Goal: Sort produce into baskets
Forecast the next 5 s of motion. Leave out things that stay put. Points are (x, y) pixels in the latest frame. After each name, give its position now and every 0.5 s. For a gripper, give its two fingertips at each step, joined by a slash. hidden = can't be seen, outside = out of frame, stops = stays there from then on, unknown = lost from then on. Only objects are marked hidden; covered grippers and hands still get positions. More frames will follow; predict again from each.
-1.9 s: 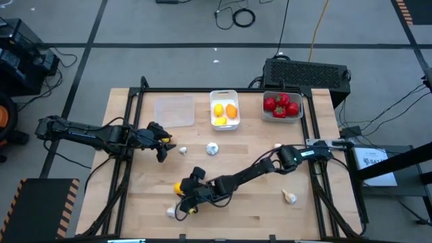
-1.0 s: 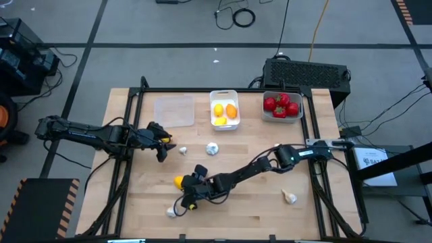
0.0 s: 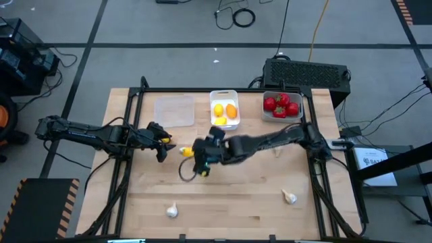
yellow lemon: (188, 152) (179, 129) stops
yellow lemon: (164, 138) (164, 138) (163, 136) (164, 136) (168, 137) (168, 148) (169, 154) stops
robot's left gripper: (172, 137)/(176, 145) (172, 137)/(175, 146) (163, 132)/(169, 139) (161, 132)/(168, 139) (165, 134)/(172, 141) (173, 141)/(178, 148) (161, 126)/(169, 132) (157, 122)/(165, 127) stops
robot's right gripper: (197, 152)/(200, 145) (200, 140)/(203, 134) (185, 144)/(189, 136) (188, 155)/(192, 145) (188, 163)/(191, 153) (189, 168)/(193, 157) (172, 172)/(176, 162) (165, 159)/(170, 148) (164, 158)/(168, 147) (166, 159)/(170, 148) (166, 160)/(169, 152)

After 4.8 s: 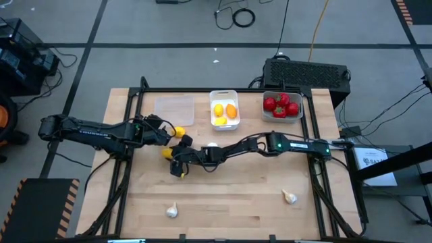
yellow lemon: (168, 153) hidden hidden hidden hidden (218, 105) stops
robot's right gripper: (168, 159)/(171, 150) (165, 158)/(167, 151) (181, 145)/(183, 138) (214, 114)/(217, 107) (220, 101)/(225, 93) (197, 118)/(200, 109) (176, 135)/(180, 126) (176, 138)/(179, 129) (177, 135)/(180, 126) stops

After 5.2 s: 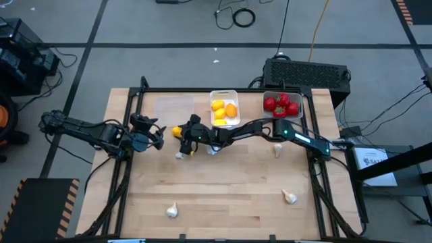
yellow lemon: (178, 132) (178, 130) (177, 131) (179, 131) hidden hidden (223, 105) hidden hidden (225, 109) (225, 109)
robot's left gripper: (158, 119)/(166, 127) (158, 119)/(166, 127) (158, 119)/(166, 127) (158, 120)/(166, 127) (159, 121)/(166, 128) (159, 121)/(166, 129) (159, 122)/(167, 129) (168, 128)/(173, 138) (196, 141)/(197, 153) (210, 140)/(211, 151) (216, 143)/(217, 154)
robot's right gripper: (174, 135)/(178, 126) (178, 135)/(181, 127) (178, 135)/(181, 127) (178, 133)/(181, 126) (192, 118)/(195, 110) (222, 102)/(226, 95) (224, 104)/(230, 95) (223, 125)/(228, 114) (225, 163)/(226, 149) (234, 170)/(236, 158) (239, 169)/(242, 158)

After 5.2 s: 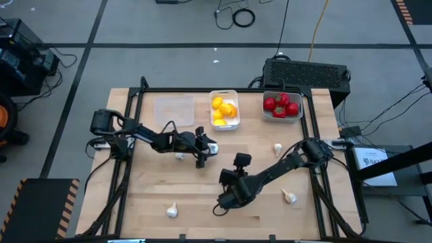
round white garlic bulb: (212, 148) (213, 148) (213, 147) (197, 130) hidden hidden hidden (169, 116) stops
robot's left gripper: (216, 144)/(217, 154) (215, 143)/(216, 153) (216, 145)/(216, 147) (204, 131)/(204, 132) (179, 107)/(179, 107) (173, 102)/(176, 104) (176, 115)/(180, 120) (180, 147)/(182, 153) stops
robot's right gripper: (233, 170)/(236, 160) (223, 168)/(224, 166) (222, 168)/(222, 168) (221, 169)/(221, 169) (217, 170)/(217, 170) (216, 167)/(216, 167) (217, 168)/(217, 168) (230, 152)/(230, 152) (240, 156)/(240, 156) stops

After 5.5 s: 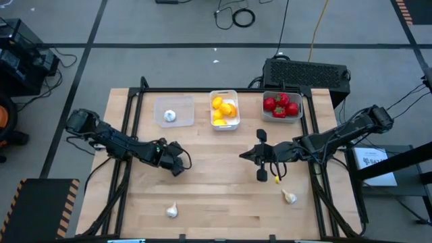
robot's left gripper: (176, 153)/(180, 158) (177, 154)/(179, 157) (182, 122)/(185, 125) (178, 105)/(181, 108) (177, 101)/(184, 107) (181, 144)/(183, 153) (176, 200)/(174, 213) (174, 216)/(172, 226) (172, 207)/(170, 217) stops
robot's right gripper: (239, 156)/(239, 156) (239, 156)/(239, 156) (239, 156)/(239, 156) (239, 156)/(239, 156) (239, 156)/(239, 156) (240, 157)/(240, 157) (241, 158)/(241, 158) (240, 159)/(240, 159) (236, 162)/(236, 162) stops

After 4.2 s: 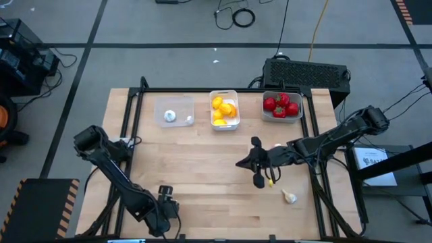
garlic bulb with stem: hidden hidden hidden (188, 171) hidden hidden (182, 104) (181, 107) hidden (181, 107) (181, 107)
robot's left gripper: (172, 207)/(171, 216) (172, 207)/(170, 216) (173, 208)/(172, 213) (183, 187)/(182, 191) (186, 134)/(186, 138) (177, 108)/(179, 111) (175, 103)/(177, 107) (173, 101)/(177, 109) (204, 124)/(205, 133) (235, 170)/(231, 181) (264, 184)/(261, 194)
robot's right gripper: (236, 165)/(236, 165) (236, 165)/(236, 165) (236, 165)/(236, 165) (236, 165)/(236, 165) (236, 165)/(236, 165) (236, 164)/(236, 164) (236, 164)/(236, 164) (236, 164)/(236, 164) (250, 178)/(250, 178) (280, 202)/(280, 202) (303, 206)/(303, 206)

